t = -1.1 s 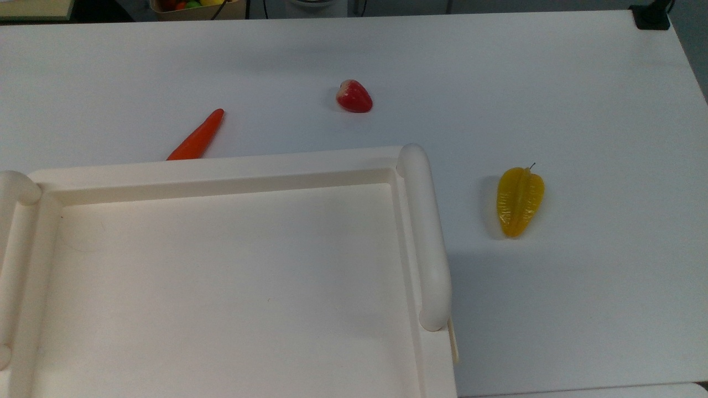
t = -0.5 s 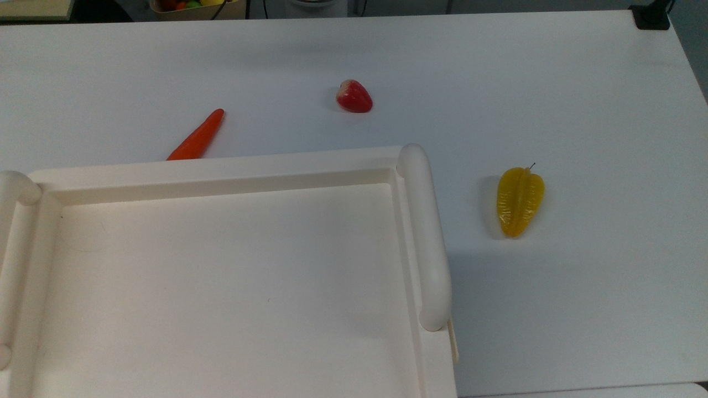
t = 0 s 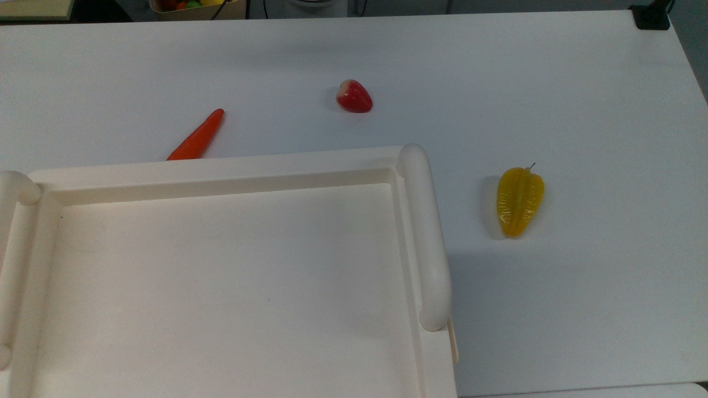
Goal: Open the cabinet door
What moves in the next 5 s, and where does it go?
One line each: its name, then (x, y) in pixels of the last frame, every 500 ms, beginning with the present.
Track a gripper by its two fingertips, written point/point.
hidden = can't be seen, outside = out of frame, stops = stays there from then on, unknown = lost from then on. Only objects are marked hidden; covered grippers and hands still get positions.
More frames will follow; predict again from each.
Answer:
white cabinet door: hidden hidden hidden hidden hidden hidden hidden hidden hidden (254, 186) (240, 156)
gripper: outside outside outside (195, 42)/(262, 37) (266, 116)/(337, 113) (325, 175)/(399, 174) (337, 205)/(401, 205) (351, 215)/(364, 215) (351, 214)/(364, 214) (344, 177)/(356, 177) (316, 116)/(320, 116)

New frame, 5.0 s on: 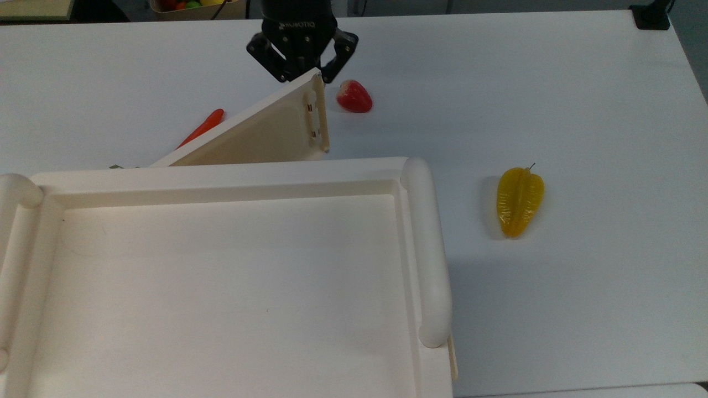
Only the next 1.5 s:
white cabinet door: (239, 154) (195, 125) (150, 116) (119, 117)
gripper: (313, 112)/(316, 112) (226, 46)/(257, 48) outside/(222, 5) outside/(220, 3)

